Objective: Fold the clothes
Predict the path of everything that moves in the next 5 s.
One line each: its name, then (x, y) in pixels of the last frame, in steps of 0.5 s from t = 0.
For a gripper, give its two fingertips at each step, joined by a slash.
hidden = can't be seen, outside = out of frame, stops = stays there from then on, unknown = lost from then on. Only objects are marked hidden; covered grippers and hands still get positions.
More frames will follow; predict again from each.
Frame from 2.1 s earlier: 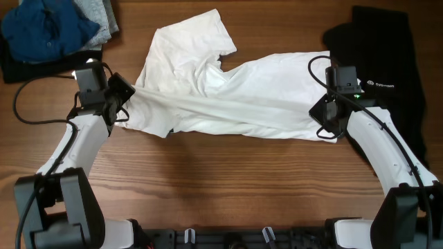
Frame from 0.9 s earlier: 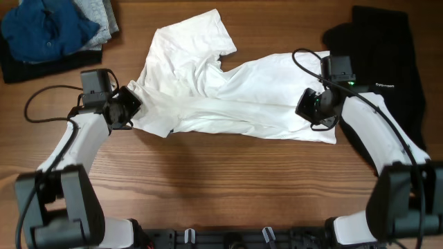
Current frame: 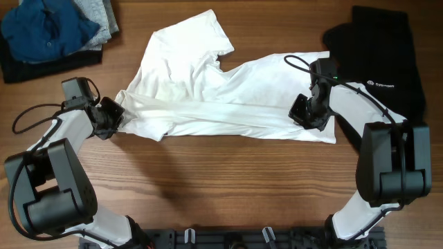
white t-shirt: (221, 91) (217, 93) (216, 93) (216, 93) (207, 96) (187, 103) (186, 107) (190, 108) (195, 109) stops
robot's left gripper: (118, 118)/(118, 118) (107, 127)/(107, 127) (89, 115)/(89, 115) (142, 115)/(142, 115) (140, 118)/(140, 118) (104, 134)/(104, 134) (107, 137)/(107, 137) (110, 124)/(110, 124) (112, 86)/(137, 65) (156, 36)/(187, 26) (166, 50)/(195, 48)
robot's right gripper: (297, 123)/(297, 123) (297, 123)/(297, 123) (297, 122)/(298, 123) (298, 120)/(298, 120) (298, 120)/(298, 120) (283, 121)/(284, 121) (294, 134)/(294, 134) (308, 122)/(309, 122) (304, 61)/(336, 76) (310, 45)/(341, 59) (298, 62)/(327, 75)

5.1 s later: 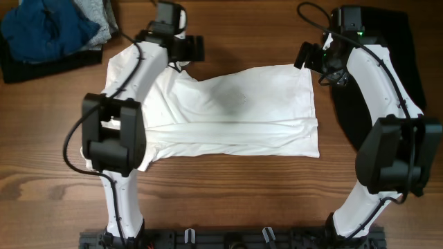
robot's left gripper: (169, 50)/(199, 50) (176, 58)/(204, 63) (172, 58)/(190, 61) (178, 59)/(181, 60) (179, 59)/(181, 60) (179, 59)/(180, 59) (179, 58)/(181, 59) (180, 58)/(180, 58) (177, 53)/(177, 53) (163, 72)/(163, 72) (144, 83)/(144, 83)
robot's right gripper: (297, 64)/(326, 76) (296, 67)/(325, 79) (298, 68)/(323, 79) (302, 64)/(320, 71) (299, 57)/(317, 63) (300, 66)/(316, 71) (305, 67)/(310, 69) (306, 68)/(306, 68) (306, 69)/(306, 69) (307, 76)/(307, 76) (311, 72)/(311, 72)

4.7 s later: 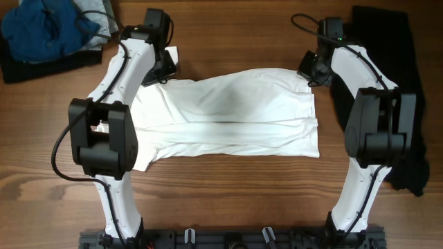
white t-shirt: (196, 111) (196, 115) (196, 119) (196, 124) (196, 127) stops
robot's left gripper: (155, 79)/(155, 79) (139, 87)/(140, 87) (129, 99)/(129, 99) (121, 110)/(121, 110) (121, 120)/(121, 120) (109, 132)/(134, 124) (108, 123)/(140, 113) (144, 102)/(172, 95) (149, 98)/(177, 99) (148, 97)/(172, 100) (149, 100)/(171, 103)
robot's right gripper: (308, 76)/(308, 76) (311, 75)/(311, 75) (314, 84)/(315, 85) (318, 94)/(318, 94) (319, 102)/(319, 102) (301, 102)/(318, 111) (294, 95)/(322, 109) (293, 92)/(322, 106) stops

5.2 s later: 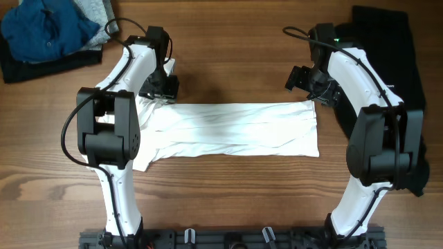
robot's left gripper: (152, 97)/(170, 100) (157, 96)/(159, 96) (156, 88)/(156, 88) (130, 96)/(130, 96) (104, 111)/(104, 111) (99, 129)/(99, 129) (106, 134)/(106, 134) (102, 151)/(114, 145) (117, 137)/(117, 137) (136, 131)/(136, 131) (123, 142)/(123, 142)
robot's right gripper: (292, 91)/(321, 103) (292, 91)/(321, 103) (292, 91)/(321, 103) (292, 93)/(321, 104) (292, 94)/(322, 106) (292, 94)/(322, 105) (290, 93)/(320, 105) (290, 92)/(319, 104) (288, 94)/(298, 99) (279, 116)/(279, 116) (281, 120)/(281, 121)

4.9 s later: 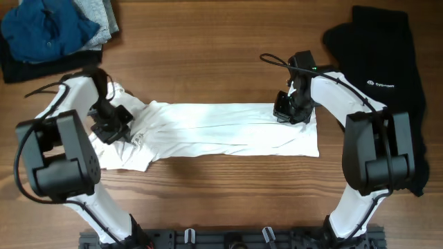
white t-shirt: (196, 129) (193, 130) (189, 131) (188, 131) (188, 131) (188, 131) (188, 131) (201, 131) (217, 130) (204, 131) (197, 131)
robot's left gripper: (126, 140)/(126, 140) (112, 144)/(113, 143) (102, 144)/(102, 144) (69, 136)/(90, 109) (69, 134)/(92, 104) stops
robot's right gripper: (280, 120)/(281, 121) (285, 119)/(285, 119) (300, 103)/(300, 103) (315, 85)/(343, 95) (310, 106)/(331, 117) (300, 113)/(319, 126) (286, 119)/(295, 126) (292, 127)/(293, 127) (319, 118)/(319, 118) (277, 122)/(278, 122) (254, 118)/(282, 125)

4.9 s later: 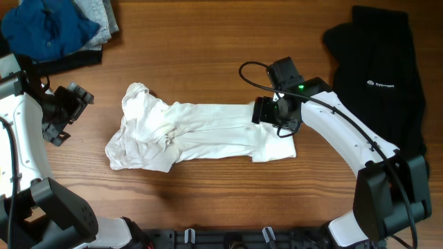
white t-shirt: (197, 131) (197, 131) (197, 131) (197, 131) (197, 131) (212, 131) (234, 129) (226, 129) (219, 129) stops
robot's right gripper: (254, 118)/(281, 124) (274, 111)/(299, 118) (279, 118)/(309, 124) (271, 126)/(294, 132) (278, 133)/(279, 133) (298, 138)/(298, 138) (311, 127)/(311, 127) (290, 124)/(291, 124) (272, 118)/(274, 119) (254, 125)/(269, 127) (280, 93)/(291, 95)

